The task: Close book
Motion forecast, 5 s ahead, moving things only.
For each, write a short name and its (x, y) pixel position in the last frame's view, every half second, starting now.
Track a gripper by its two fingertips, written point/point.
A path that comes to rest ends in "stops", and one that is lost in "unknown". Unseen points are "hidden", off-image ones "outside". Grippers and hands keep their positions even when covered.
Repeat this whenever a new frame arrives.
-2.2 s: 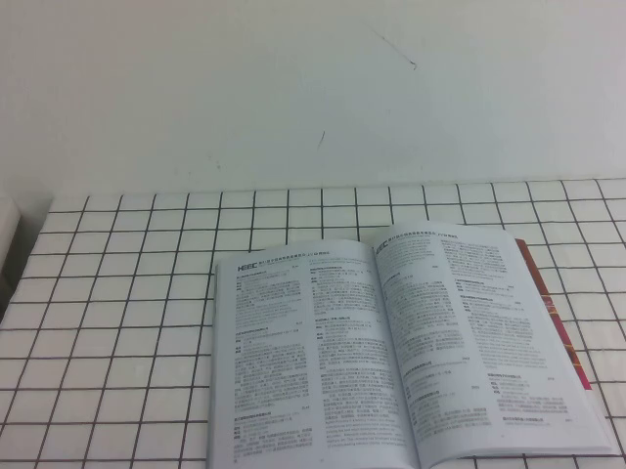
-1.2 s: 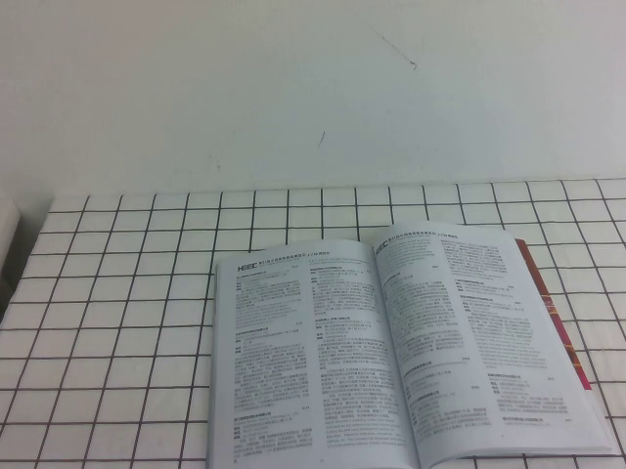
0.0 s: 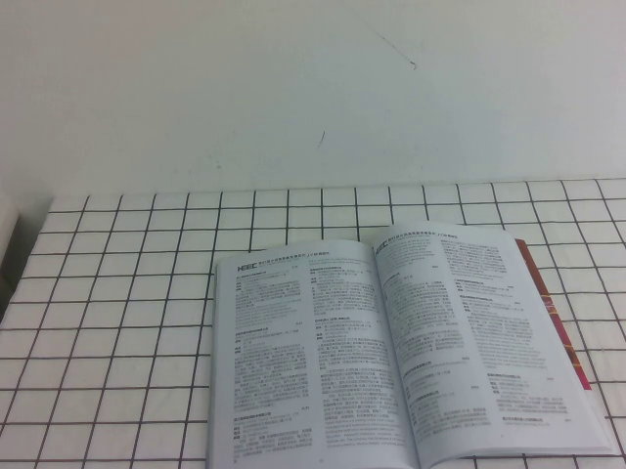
white HEEC catalogue book: (399, 350) (399, 350) (399, 350) (399, 350) (399, 350) (399, 350) (402, 349) (408, 349) (414, 348) (436, 340) (468, 335)
left gripper: outside outside outside outside outside outside (172, 355)/(172, 346) (203, 362)/(202, 353) (234, 369)/(232, 361) (288, 335)/(286, 326) (368, 291)/(366, 282)
right gripper: outside outside outside outside outside outside (563, 346)/(559, 336) (549, 371)/(544, 361) (534, 397)/(529, 387) (510, 419)/(504, 409) (495, 435)/(489, 426)

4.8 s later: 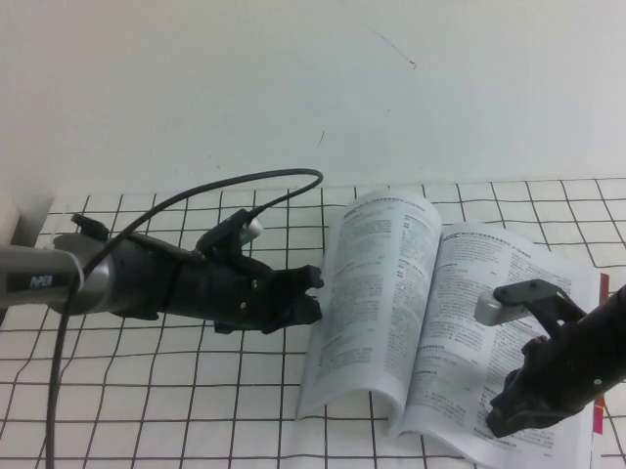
white HEEC catalogue book: (449, 335) (496, 334) (504, 347) (508, 352) (510, 351) (518, 356) (472, 361) stops
left gripper: (320, 315)/(318, 306) (441, 256)/(439, 247) (389, 252)/(390, 242) (352, 328)/(354, 320) (378, 364)/(380, 357) (426, 432)/(430, 423) (393, 430)/(398, 421) (321, 253)/(325, 243) (166, 100)/(171, 80) outside outside
right gripper: (495, 432)/(489, 422) (496, 441)/(490, 431) outside outside (607, 351)/(604, 341) (581, 304)/(578, 294) (537, 311)/(532, 301) (610, 203)/(606, 193) outside outside outside

